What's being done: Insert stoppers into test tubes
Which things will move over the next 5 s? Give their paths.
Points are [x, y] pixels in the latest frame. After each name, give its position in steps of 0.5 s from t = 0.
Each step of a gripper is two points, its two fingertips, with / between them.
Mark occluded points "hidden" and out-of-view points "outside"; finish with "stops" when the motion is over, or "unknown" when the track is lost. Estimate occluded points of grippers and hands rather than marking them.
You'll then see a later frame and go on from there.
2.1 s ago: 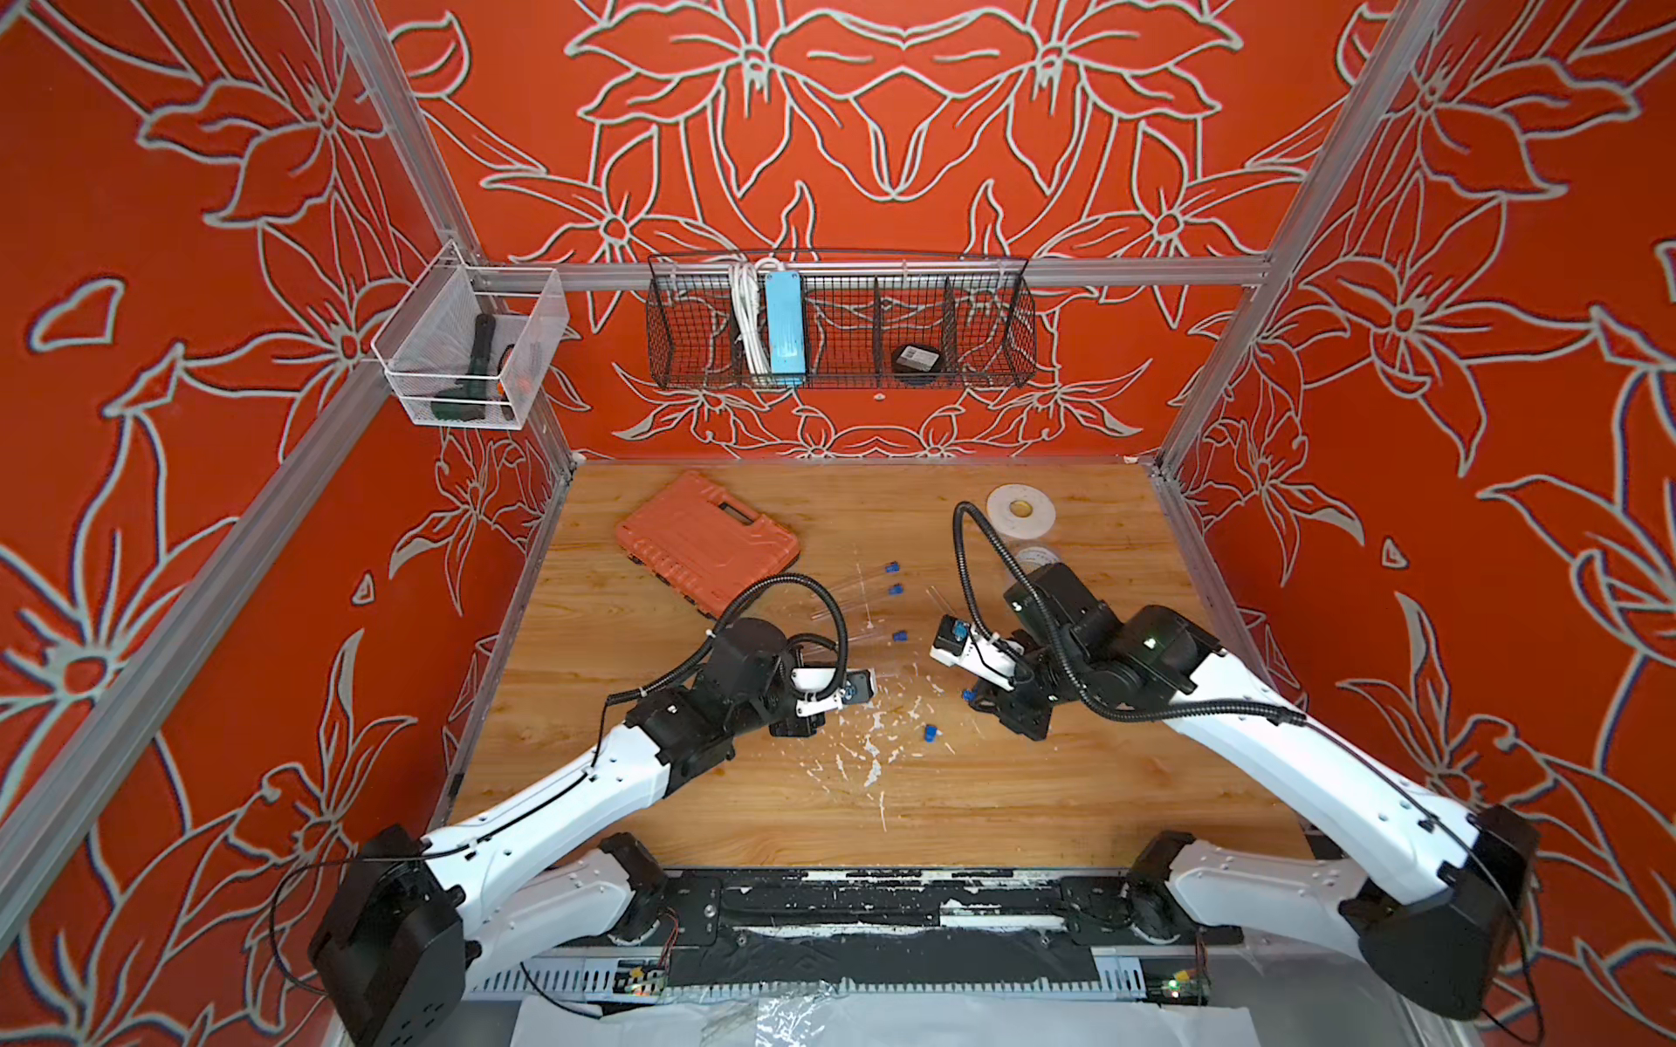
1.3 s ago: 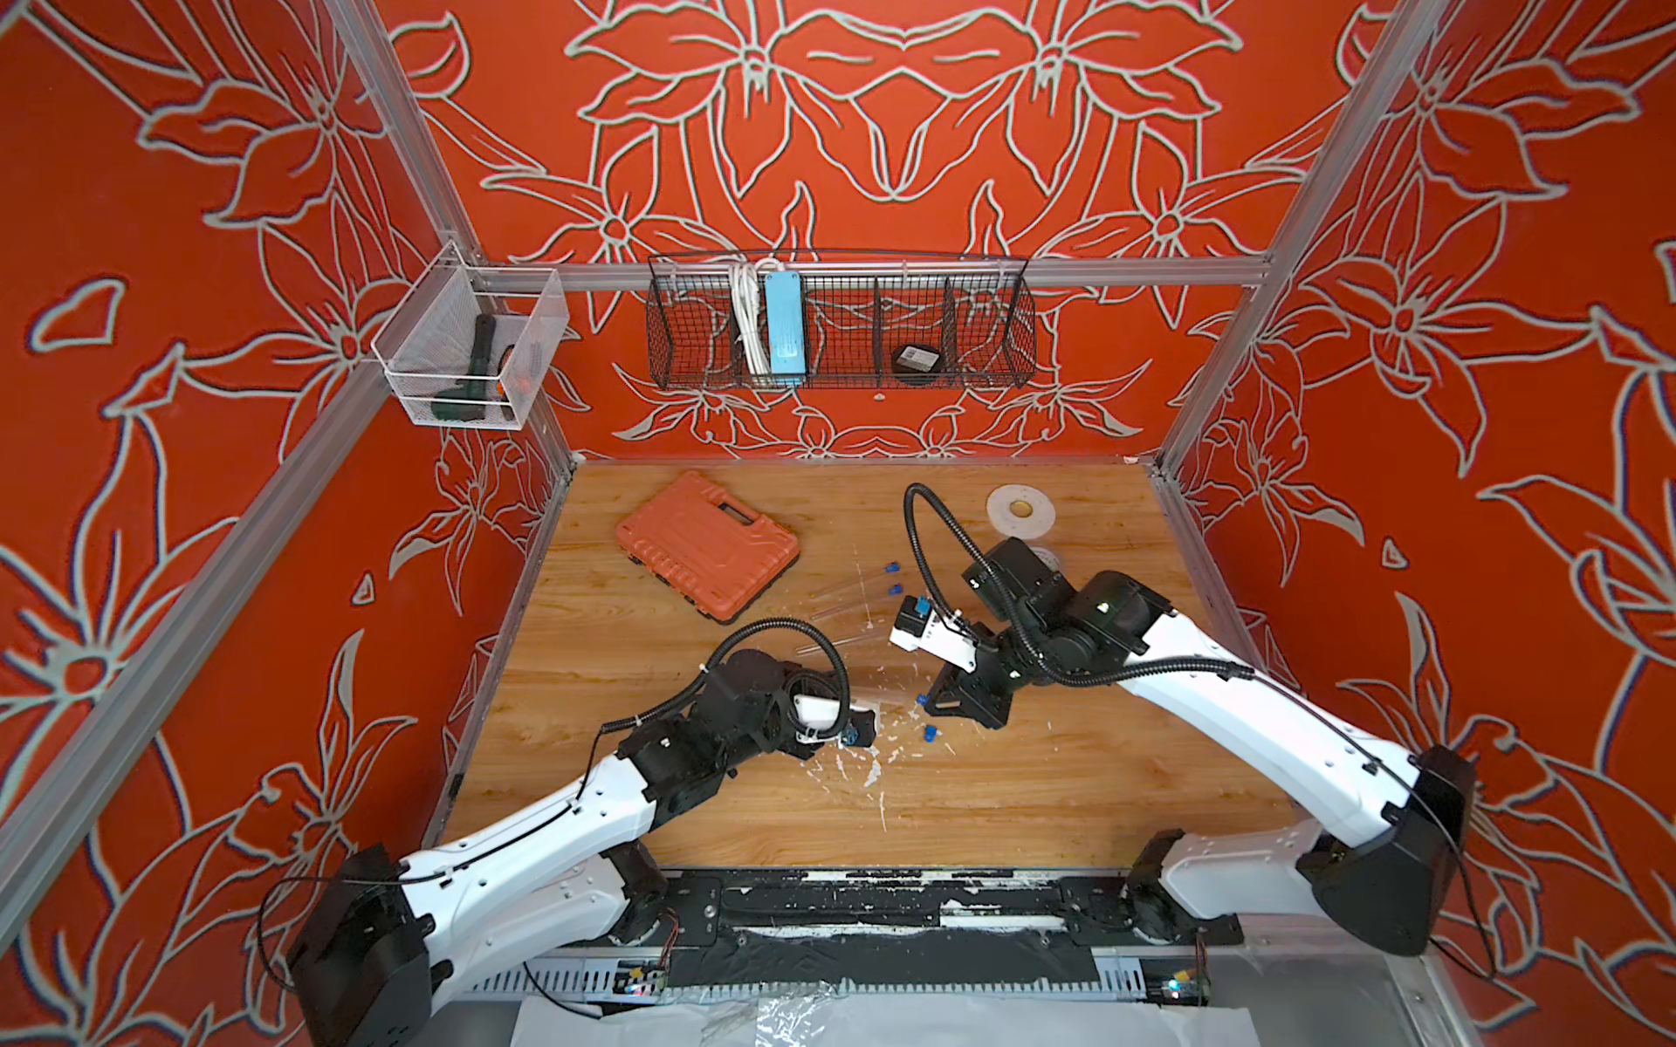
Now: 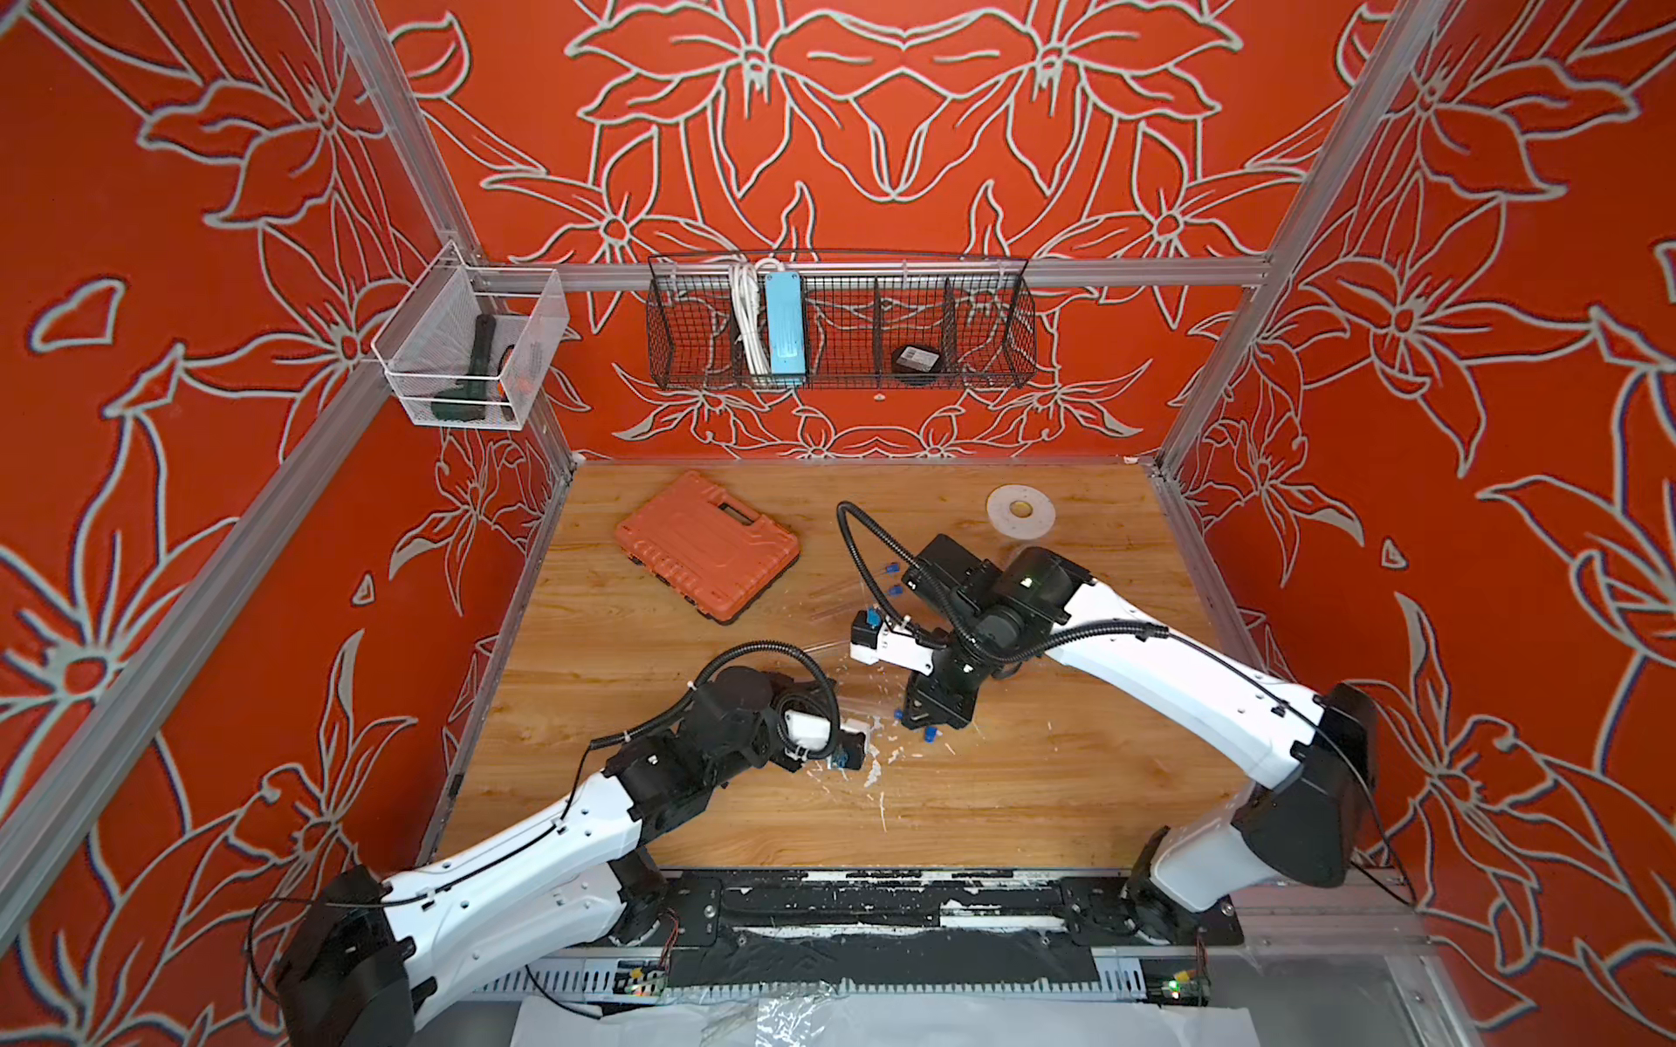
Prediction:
clear test tube: [854, 715] [846, 720] [840, 721] [839, 730] [853, 745] [810, 694] [771, 659] stops
blue stopper: [901, 715] [890, 717] [885, 717] hidden [897, 754] [856, 682] [814, 632] [801, 623] [801, 623] hidden hidden
left gripper: [833, 709]/[833, 717] [825, 715]/[825, 722] [819, 716]/[819, 723] [818, 724]/[818, 732] [833, 736]/[831, 744] [798, 693]/[801, 701] [762, 661]/[767, 669] [750, 653]/[758, 663] [747, 649]/[761, 666] [765, 647]/[780, 669] [802, 647]/[811, 672]
right gripper: [904, 709]/[904, 722] [893, 712]/[893, 725] [884, 716]/[886, 729] [881, 716]/[888, 729] [915, 678]/[936, 692] [965, 665]/[985, 682] stops

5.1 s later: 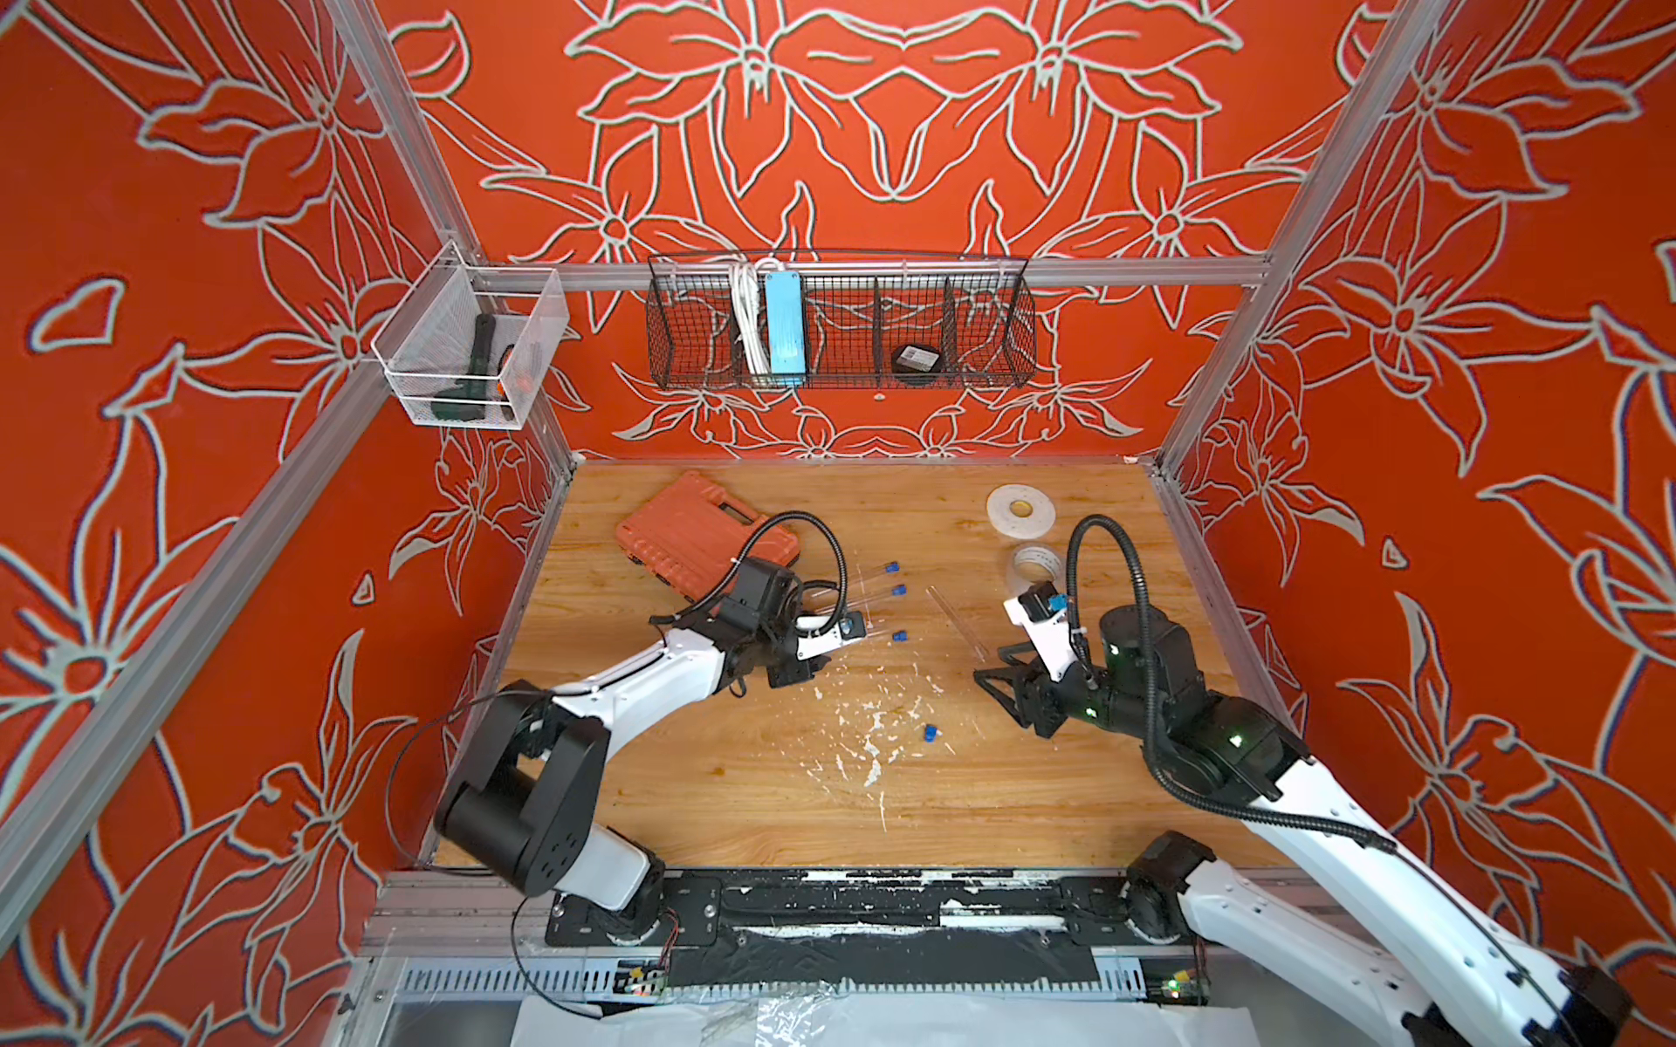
right gripper: [972, 673]/[990, 691] [970, 677]/[988, 696] [969, 681]/[987, 699] [971, 680]/[989, 698] [969, 672]/[986, 690] [957, 658]/[970, 674] [914, 657]/[927, 670] [899, 655]/[909, 669] [890, 654]/[898, 667] stops

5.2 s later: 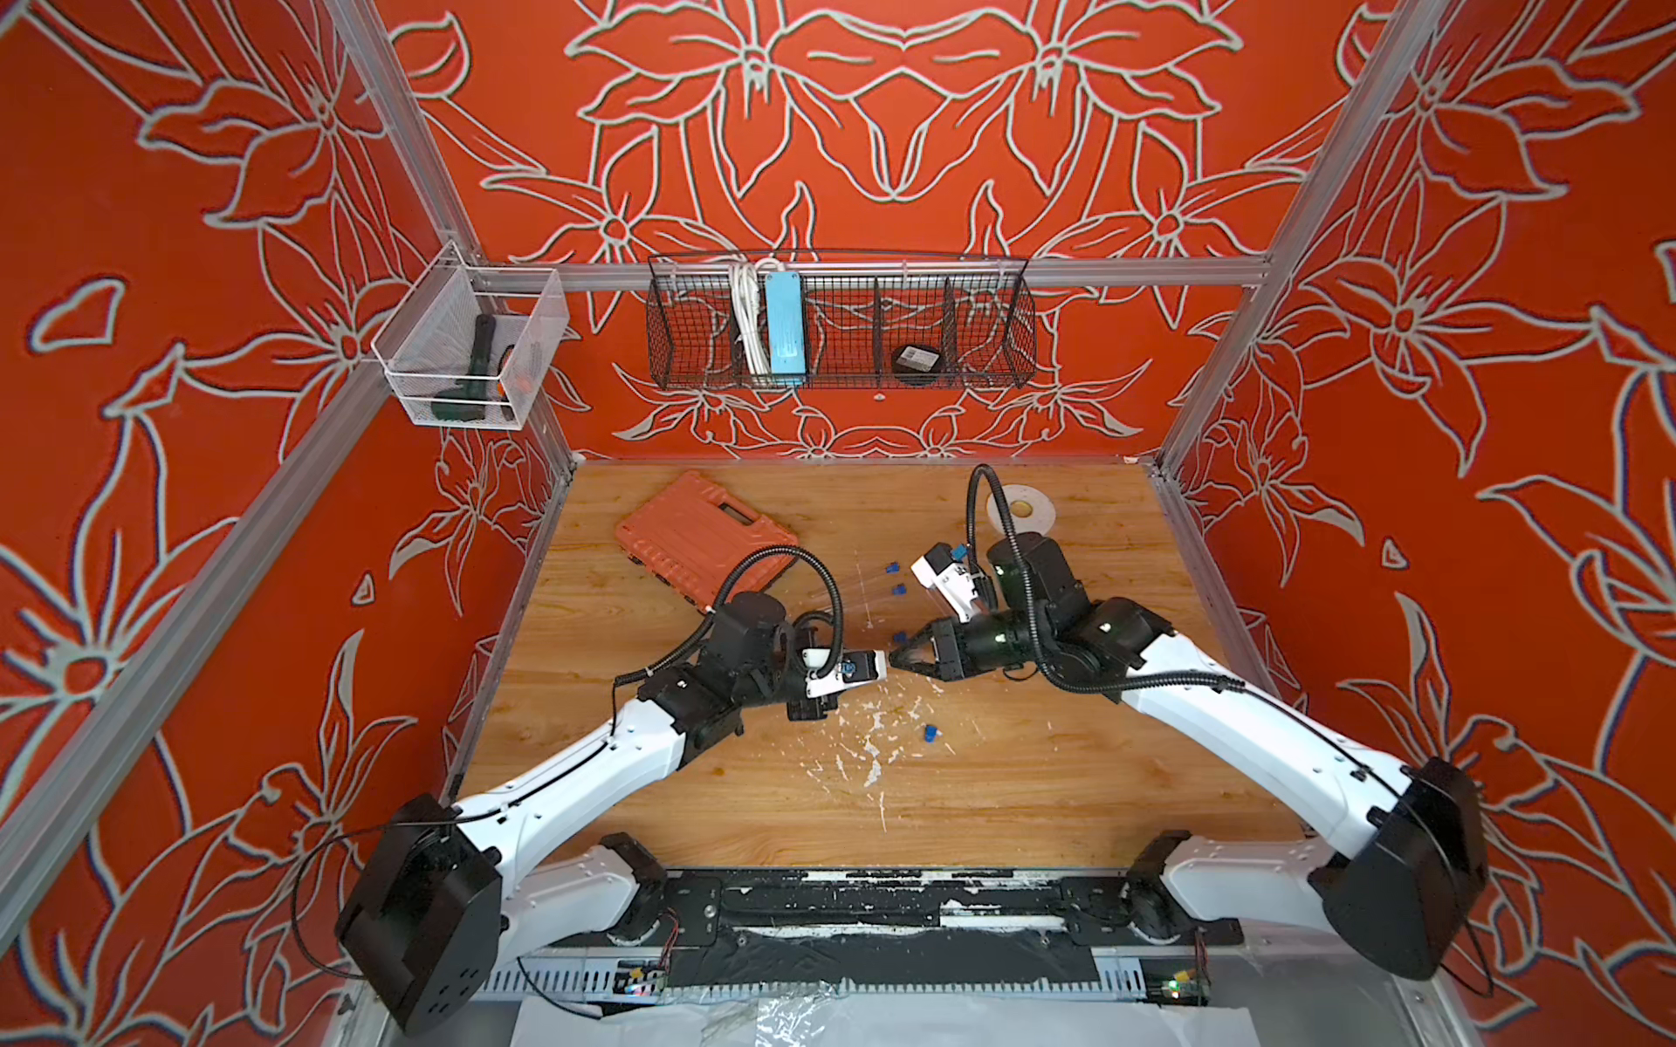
clear test tube: [854, 660] [851, 652] [825, 639] [822, 636] [820, 633] [796, 620] stops
left gripper: [833, 660]/[833, 667] [830, 654]/[833, 662] [809, 644]/[814, 652] [806, 643]/[812, 650] [804, 641]/[809, 649] [783, 630]/[788, 636] stops
right gripper: [888, 654]/[893, 665] [893, 636]/[901, 649] [966, 597]/[985, 615] [964, 644]/[983, 656] [961, 691]/[982, 696] [937, 730]/[952, 743] [924, 730]/[940, 743] stops

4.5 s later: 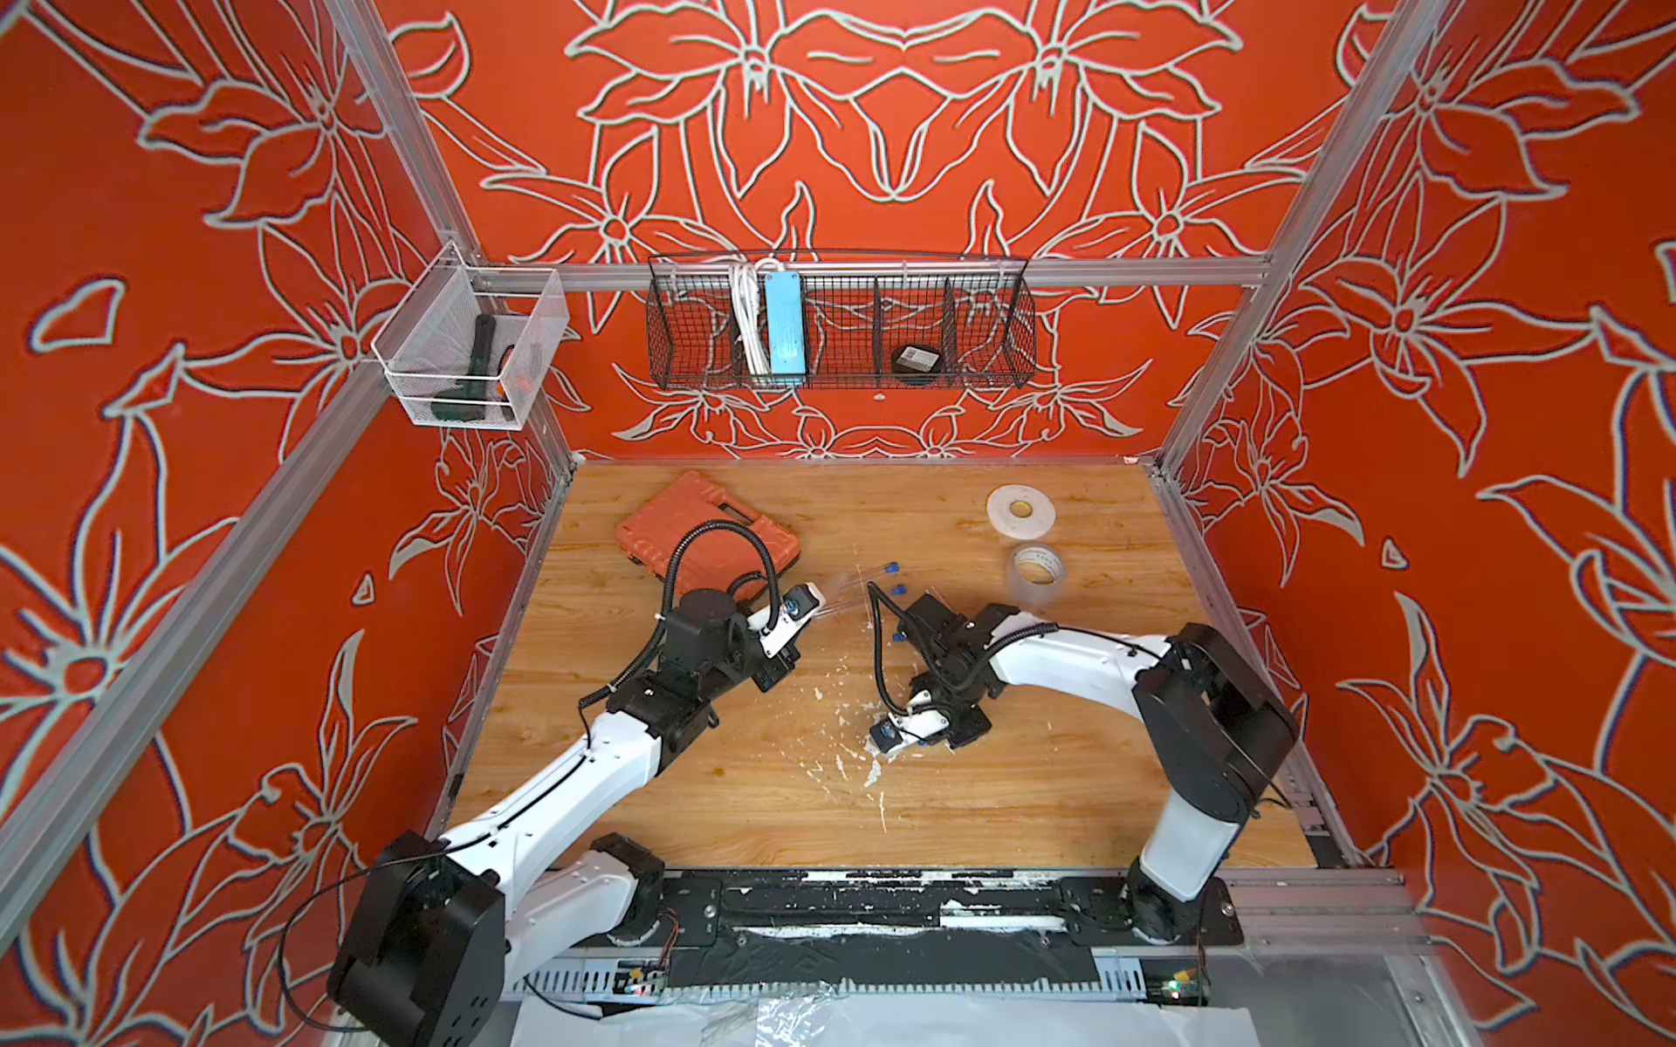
clear test tube: [793, 615] [796, 618] [822, 644] [849, 682] [875, 717] [875, 717] [875, 717] [875, 716] [873, 714] [868, 712] [863, 706]
left gripper: [780, 626]/[786, 631] [783, 628]/[788, 633] [807, 649]/[812, 657] [832, 682]/[835, 689] [856, 712]/[856, 720] [856, 712]/[856, 720] [856, 712]/[856, 720] [853, 709]/[853, 718] [849, 706]/[849, 717] stops
right gripper: [924, 736]/[932, 743] [924, 741]/[932, 751] [943, 736]/[945, 746] [939, 725]/[940, 737] [934, 715]/[934, 728] [927, 715]/[927, 728] [922, 715]/[922, 728] [919, 715]/[919, 728] [915, 714]/[915, 727] [907, 712]/[907, 725] [902, 701]/[904, 712]

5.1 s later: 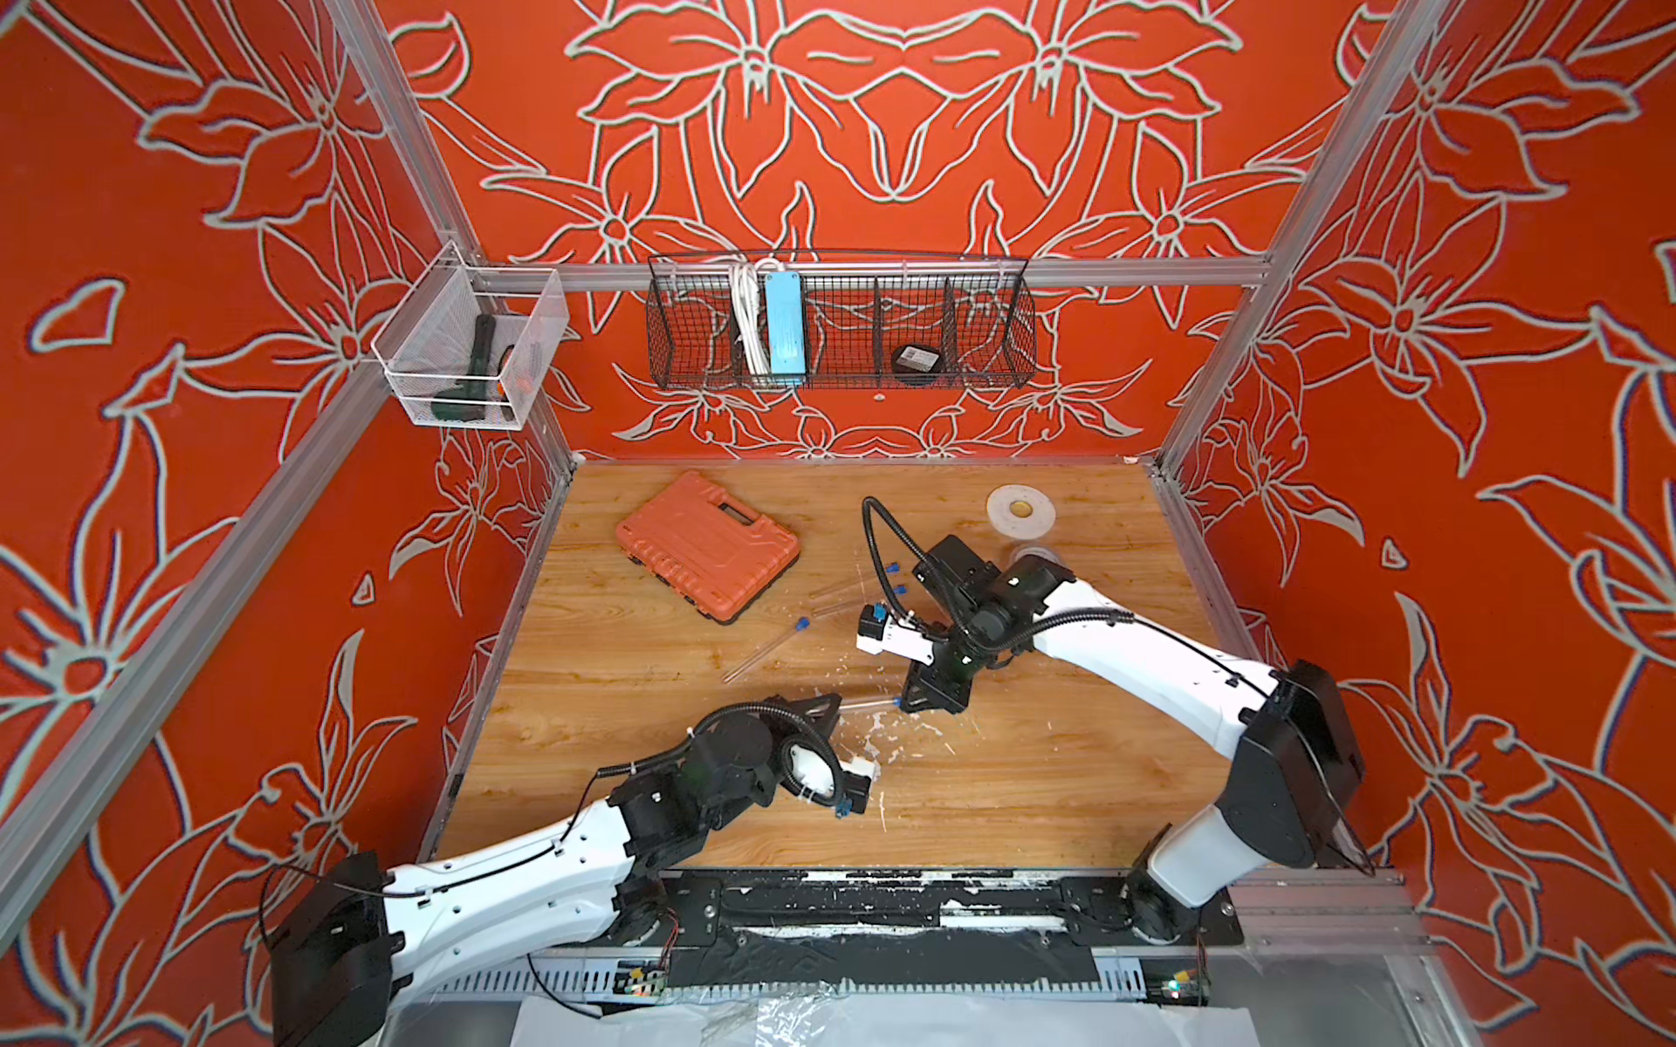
clear test tube: [862, 704] [880, 722] [868, 702] [840, 690] [822, 684] stops
blue stopper: hidden [924, 725] [913, 702] [884, 683] [866, 669] [857, 658] stops
left gripper: [841, 701]/[841, 712] [859, 715]/[856, 725] [852, 696]/[852, 707] [822, 691]/[824, 700] [806, 686]/[808, 694] [799, 681]/[802, 689] [796, 678]/[804, 691] [786, 665]/[800, 686] [767, 631]/[784, 651] [746, 612]/[770, 631] [741, 610]/[765, 626]
right gripper: [901, 699]/[904, 709] [890, 704]/[909, 712] [950, 672]/[969, 684] [972, 656]/[990, 671] [974, 657]/[993, 672] [972, 659]/[990, 675] [974, 662]/[992, 678] [973, 654]/[992, 670] [960, 628]/[981, 645] [948, 615]/[966, 628] [951, 620]/[966, 628]

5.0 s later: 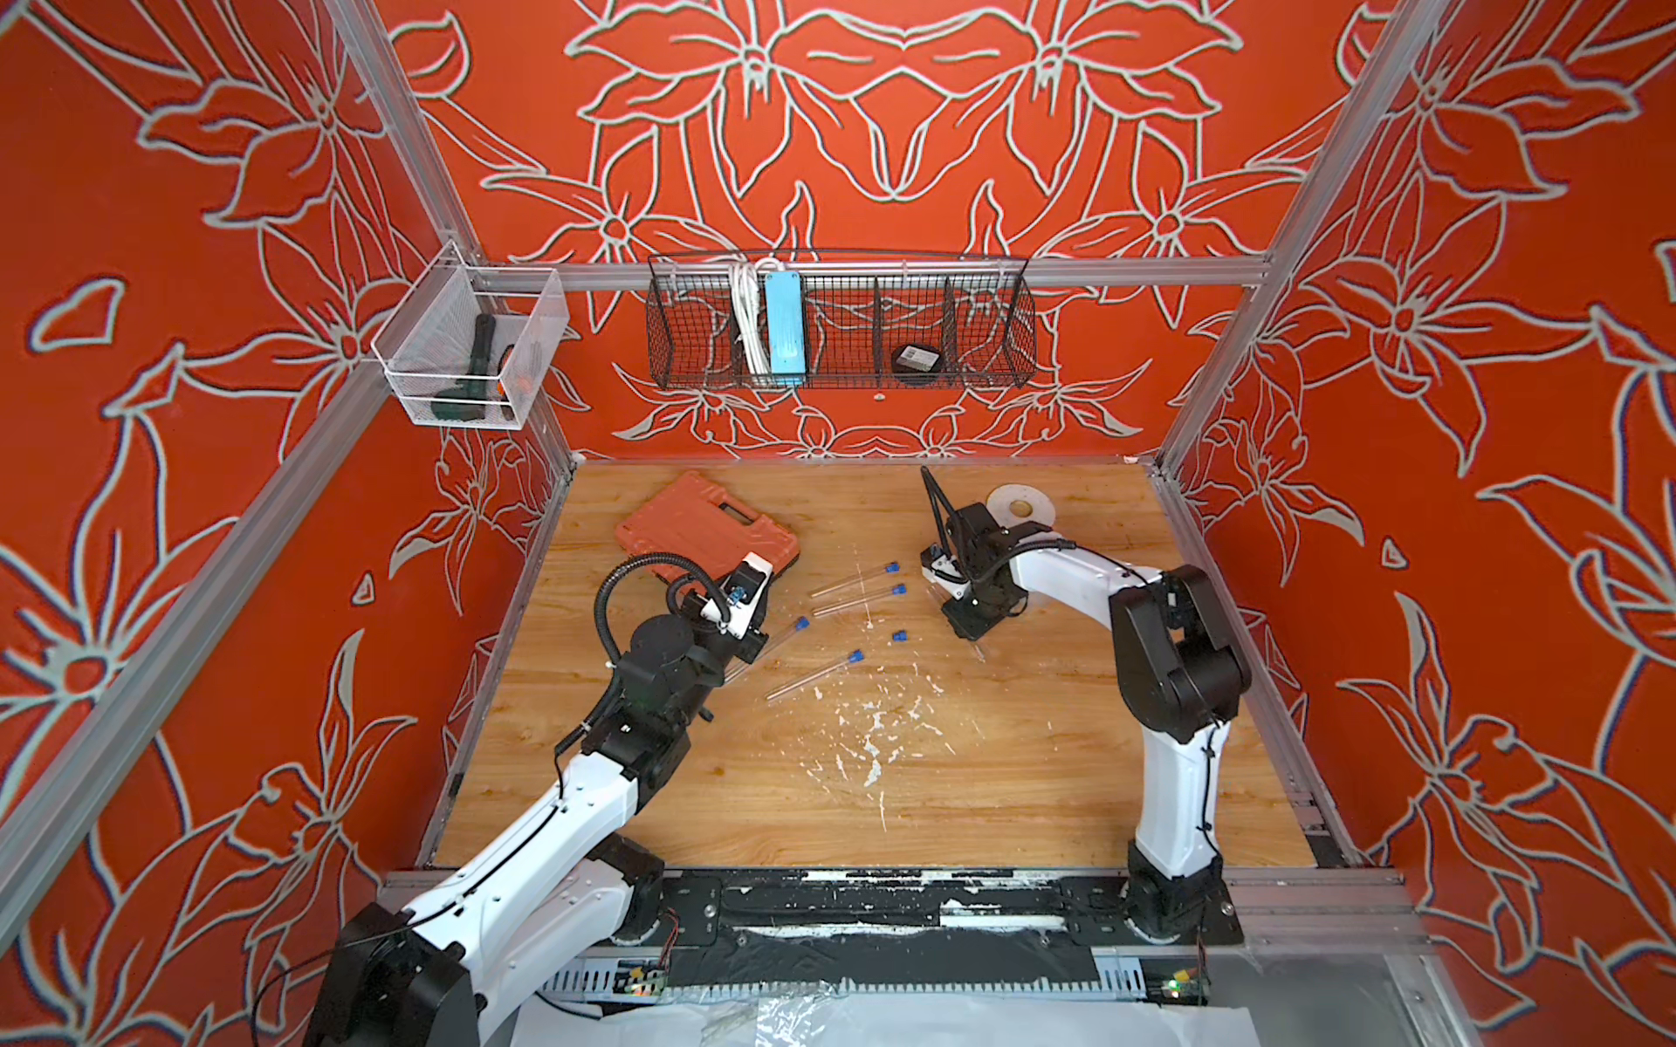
clear test tube: [959, 623] [959, 623] [961, 586] [901, 711] [872, 731] stops
left gripper: [741, 610]/[765, 626] [741, 610]/[765, 626] [741, 610]/[765, 626] [730, 608]/[757, 624] [728, 618]/[754, 633] [729, 616]/[755, 632] [731, 612]/[757, 628] [817, 644]/[830, 667] [843, 715]/[848, 741] [856, 725]/[862, 749] [859, 736]/[862, 749]
right gripper: [951, 620]/[966, 628] [956, 620]/[964, 626] [969, 597]/[977, 602] [919, 708]/[920, 718] [885, 725]/[888, 736] [884, 717]/[892, 733] [888, 704]/[901, 715] [993, 639]/[1011, 654] [1019, 644]/[1037, 662] stops

